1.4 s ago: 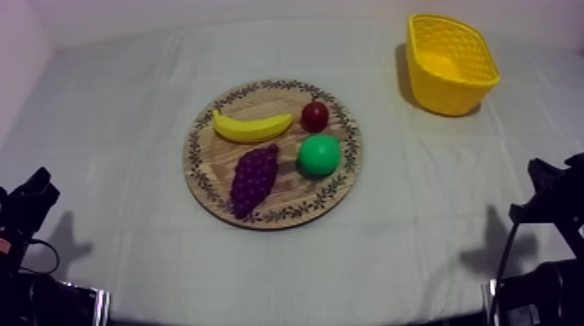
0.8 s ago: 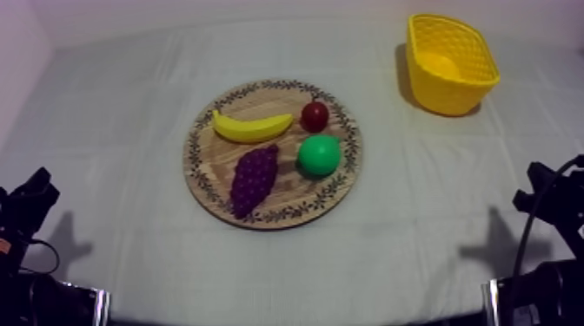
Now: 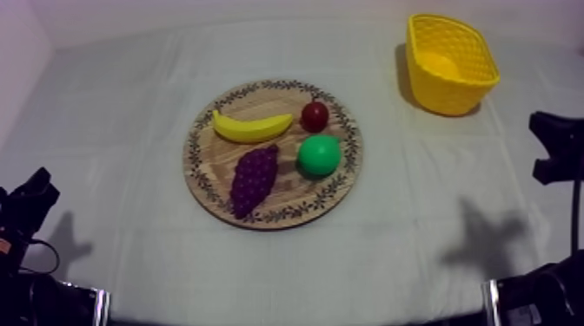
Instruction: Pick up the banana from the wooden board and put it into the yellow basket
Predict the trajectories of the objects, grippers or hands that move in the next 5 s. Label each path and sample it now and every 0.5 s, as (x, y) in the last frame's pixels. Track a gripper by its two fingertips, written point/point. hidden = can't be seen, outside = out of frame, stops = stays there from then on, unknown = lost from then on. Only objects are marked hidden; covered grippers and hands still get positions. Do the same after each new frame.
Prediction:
robot's right gripper: (533, 119)/(533, 119) (469, 51)/(469, 51) (352, 42)/(353, 40) (291, 75)/(293, 71) (272, 114)/(295, 60) (268, 123)/(289, 73) (246, 135)/(265, 88) (247, 141)/(263, 100) (249, 139)/(264, 101) (250, 139)/(257, 115) (250, 137)/(256, 117)

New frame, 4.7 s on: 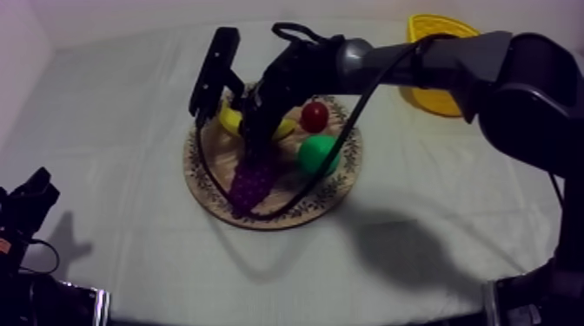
yellow banana: (255, 125) (259, 114) (288, 44) (418, 1) (468, 19) (469, 44) (458, 63) (444, 68) stops
robot's right gripper: (249, 137)/(254, 116) (250, 132)/(256, 112) (270, 61)/(281, 42) outside (451, 12)/(466, 5) (454, 39)/(467, 32) (449, 57)/(463, 50) (454, 48)/(464, 44) (481, 70)/(482, 69) (516, 123)/(517, 123) (522, 168)/(523, 168)

